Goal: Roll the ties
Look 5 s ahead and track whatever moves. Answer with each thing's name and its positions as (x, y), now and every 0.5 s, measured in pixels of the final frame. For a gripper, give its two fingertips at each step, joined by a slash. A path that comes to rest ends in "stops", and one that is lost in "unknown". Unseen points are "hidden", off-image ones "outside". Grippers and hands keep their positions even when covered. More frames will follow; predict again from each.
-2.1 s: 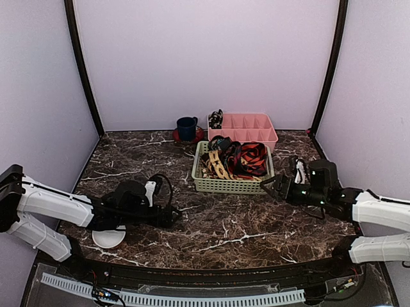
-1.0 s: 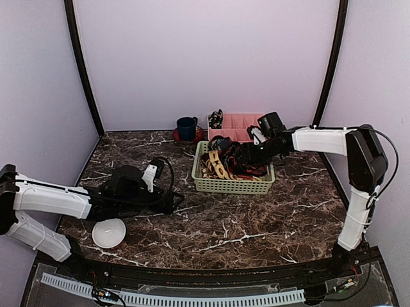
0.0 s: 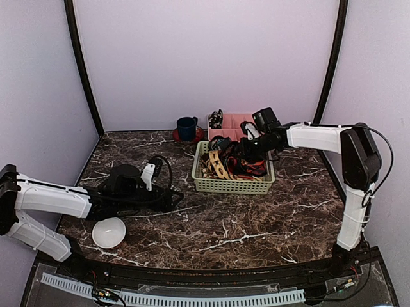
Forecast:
red and navy striped tie: (240, 159) (246, 142) (254, 117) (263, 94) (275, 78) (291, 86) (311, 85) (335, 93) (344, 102) (330, 114) (287, 155)
left gripper: (184, 195)/(180, 201) (184, 189)/(180, 195) (185, 183)/(181, 188) (189, 175)/(184, 181) (218, 161)/(214, 168) (261, 155)/(255, 163) (272, 140)/(268, 147) (298, 138)/(296, 144) (328, 124)/(328, 133) (321, 118)/(323, 131) (256, 200)/(254, 213)
right gripper: (238, 150)/(242, 155) (249, 115)/(252, 120) (266, 65)/(268, 71) (283, 19)/(284, 25) (300, 0)/(301, 2) (309, 0)/(311, 2) outside outside (357, 0)/(358, 6) (347, 5)/(347, 12) (307, 34)/(306, 42)

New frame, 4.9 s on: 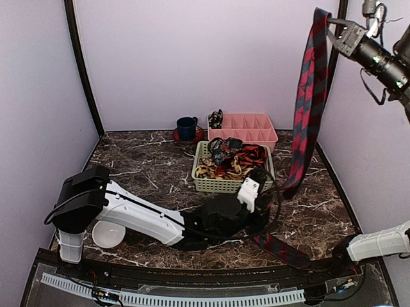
red and navy striped tie: (302, 147) (225, 185) (201, 199) (194, 207) (194, 216) (199, 224) (202, 223) (211, 221) (209, 222) (199, 226) (195, 227)
left gripper: (271, 200)/(268, 212) (196, 203)/(200, 214) (166, 205)/(170, 215) (153, 182)/(152, 192) (145, 169)/(143, 178) (149, 170)/(146, 179) (163, 183)/(158, 191) (167, 193)/(162, 200) (163, 197)/(159, 205) (143, 197)/(140, 207) (158, 198)/(153, 208)
right gripper: (327, 20)/(326, 28) (227, 90)/(227, 97) (175, 108)/(176, 116) (144, 125)/(146, 131) (160, 163)/(165, 168) (202, 213)/(208, 218) (225, 236)/(232, 241) (264, 219)/(272, 224) (253, 223)/(259, 229) (261, 228)/(266, 234) (261, 223)/(267, 230)

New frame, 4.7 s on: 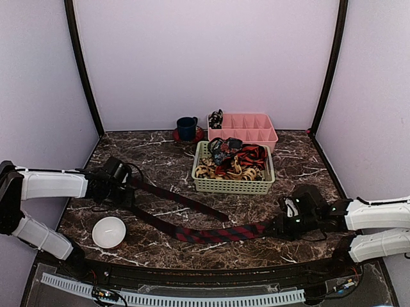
red and navy striped tie: (195, 227) (195, 227) (195, 227) (195, 227) (195, 227) (200, 229) (205, 226) (206, 221) stops
left gripper: (135, 196)/(133, 207) (178, 200)/(171, 208) (188, 202)/(181, 210) (197, 205)/(190, 212) (202, 202)/(197, 207) (199, 219)/(193, 224) (201, 223)/(196, 229) (199, 217)/(193, 224) (206, 216)/(199, 222) (215, 219)/(208, 226) (221, 223)/(213, 230)
right gripper: (263, 230)/(268, 236) (259, 218)/(265, 225) (258, 218)/(264, 226) (258, 219)/(264, 227) (252, 226)/(257, 233) (246, 233)/(251, 239) (247, 231)/(252, 238) (259, 220)/(265, 226) (264, 216)/(270, 223) stops

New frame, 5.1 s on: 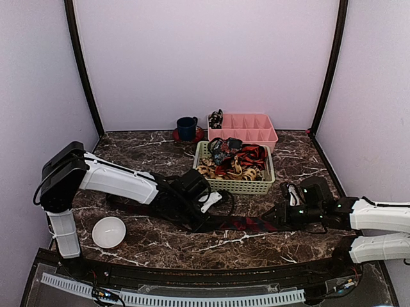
left gripper: (221, 223)/(213, 230) (225, 218)/(216, 226) (225, 218)/(217, 226) (230, 215)/(222, 222) (234, 216)/(225, 223) (239, 222)/(230, 230) (242, 226)/(233, 233) (241, 222)/(233, 229) stops
right gripper: (261, 217)/(268, 224) (262, 219)/(268, 226) (264, 224)/(270, 229) (265, 224)/(270, 230) (265, 224)/(271, 230) (266, 224)/(271, 230) (264, 219)/(270, 225) (260, 210)/(265, 217) (256, 208)/(260, 215) stops

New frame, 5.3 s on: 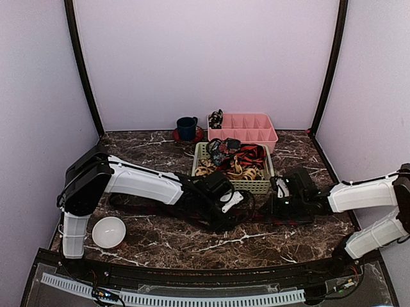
left gripper: (238, 222)/(229, 229) (236, 220)/(226, 226) (243, 217)/(234, 224) (249, 216)/(240, 222) (252, 216)/(243, 222) (250, 218)/(242, 224) (248, 221)/(240, 227) (233, 216)/(224, 222) (206, 216)/(197, 222) (198, 219)/(190, 224) (206, 213)/(198, 218)
right gripper: (258, 210)/(264, 216) (256, 211)/(262, 217) (257, 211)/(263, 216) (259, 210)/(264, 216) (259, 209)/(264, 216) (260, 209)/(264, 216) (260, 209)/(265, 216) (266, 211)/(271, 217) (276, 213)/(281, 219) stops

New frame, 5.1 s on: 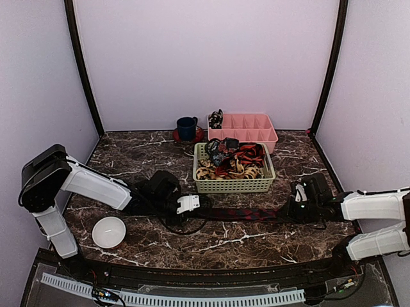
red and navy striped tie: (215, 215) (219, 213) (224, 211) (226, 211) (227, 212) (227, 212) (227, 212) (228, 211) stops
left gripper: (208, 212)/(200, 216) (197, 200)/(190, 206) (180, 183)/(174, 190) (166, 192)/(161, 198) (152, 201)/(147, 207) (149, 205)/(143, 211) (152, 213)/(146, 220) (156, 211)/(151, 218) (162, 196)/(158, 204) (160, 182)/(156, 190) (157, 173)/(152, 182)
right gripper: (277, 213)/(282, 219) (288, 212)/(293, 218) (302, 212)/(307, 217) (293, 205)/(300, 211) (284, 197)/(292, 205) (280, 194)/(288, 202) (279, 193)/(286, 201) (270, 191)/(278, 198) (257, 187)/(263, 193) (223, 200)/(230, 206) (195, 212)/(204, 218)

